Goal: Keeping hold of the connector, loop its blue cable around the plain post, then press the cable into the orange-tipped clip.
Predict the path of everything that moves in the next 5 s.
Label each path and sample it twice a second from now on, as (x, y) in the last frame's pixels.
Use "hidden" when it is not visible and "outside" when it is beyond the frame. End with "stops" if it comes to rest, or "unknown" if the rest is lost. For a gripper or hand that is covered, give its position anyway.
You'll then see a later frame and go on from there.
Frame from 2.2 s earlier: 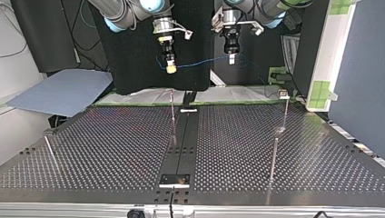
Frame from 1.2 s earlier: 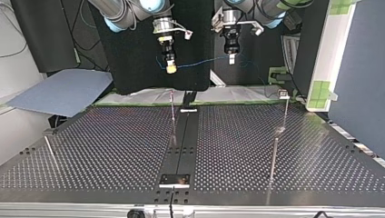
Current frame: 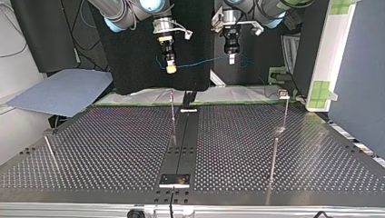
blue cable with connector: (213, 59) (214, 57) (214, 56) (214, 56) (214, 58) (215, 64) (218, 78) (223, 95) (234, 108) (246, 126) (252, 146)
robot's left gripper: (232, 63) (233, 61) (233, 61) (233, 61) (235, 60) (239, 68) (244, 84) (261, 100) (279, 117) (308, 141) (315, 168)
robot's right gripper: (172, 69) (174, 64) (174, 63) (174, 63) (171, 64) (172, 71) (167, 88) (157, 104) (163, 110) (163, 122) (165, 130)

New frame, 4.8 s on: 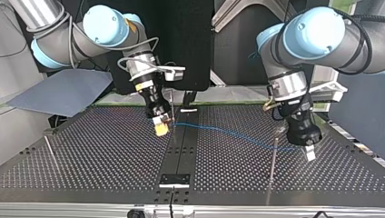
blue cable with connector: (250, 139) (255, 156) (253, 164) (252, 158) (250, 152) (248, 150) (245, 147) (244, 145) (241, 140) (239, 136) (237, 135)
robot's left gripper: (312, 158) (328, 188) (322, 193) (306, 178) (305, 169) (293, 164) (293, 162) (294, 158) stops
robot's right gripper: (164, 128) (169, 129) (169, 129) (168, 129) (168, 129) (171, 126) (177, 116) (180, 108) (182, 98) (184, 88) (180, 83)

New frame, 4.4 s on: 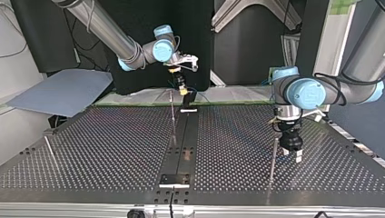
blue cable with connector: (239, 137) (238, 135) (236, 134) (234, 132) (233, 130) (235, 130) (235, 130) (235, 131) (234, 132) stops
robot's right gripper: (184, 90) (182, 84) (175, 78) (167, 69) (162, 63) (161, 68) (159, 71) (155, 72) (154, 70) (150, 73) (146, 74)

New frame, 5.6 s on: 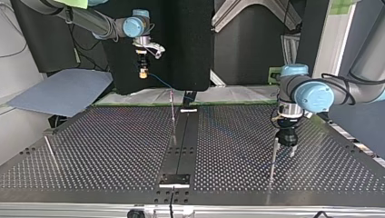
robot's left gripper: (286, 152) (297, 153) (291, 147) (293, 141) (293, 130) (300, 125) (302, 126) (276, 120) (255, 125) (232, 122) (236, 132)

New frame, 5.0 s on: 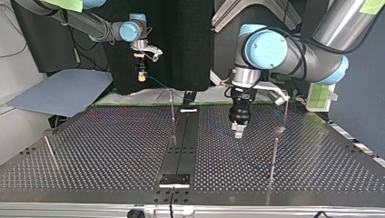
robot's left gripper: (236, 132) (248, 135) (242, 132) (245, 137) (240, 149) (243, 149) (242, 155) (249, 158) (248, 160) (245, 160) (246, 156)

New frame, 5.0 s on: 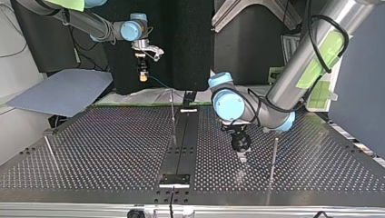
robot's left gripper: (246, 156) (240, 150) (237, 143) (235, 138) (230, 134) (224, 130) (220, 128) (215, 121) (210, 115) (207, 107) (204, 104)

